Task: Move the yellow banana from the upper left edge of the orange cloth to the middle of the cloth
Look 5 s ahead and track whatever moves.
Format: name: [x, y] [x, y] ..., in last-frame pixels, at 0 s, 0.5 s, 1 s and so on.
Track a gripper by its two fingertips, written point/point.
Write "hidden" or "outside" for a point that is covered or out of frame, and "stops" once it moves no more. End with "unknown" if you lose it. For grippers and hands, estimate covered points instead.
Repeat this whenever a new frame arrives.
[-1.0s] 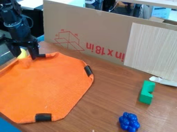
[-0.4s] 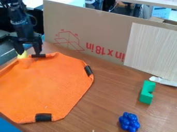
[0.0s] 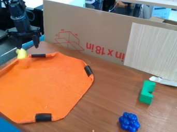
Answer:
yellow banana: [22, 56] [22, 56] [22, 56] [22, 56] [23, 56] [24, 51] [26, 43] [29, 52] [32, 62] [35, 76] [37, 92]
black robot gripper: [19, 49]/[37, 48] [16, 46]/[33, 44] [12, 46]/[29, 45] [15, 52]/[31, 49] [18, 57]/[32, 54] [21, 53]/[31, 51] [23, 44]/[33, 44] [28, 53]/[36, 54] [33, 61]/[40, 64] [37, 76]/[43, 80] [39, 93]/[44, 97]

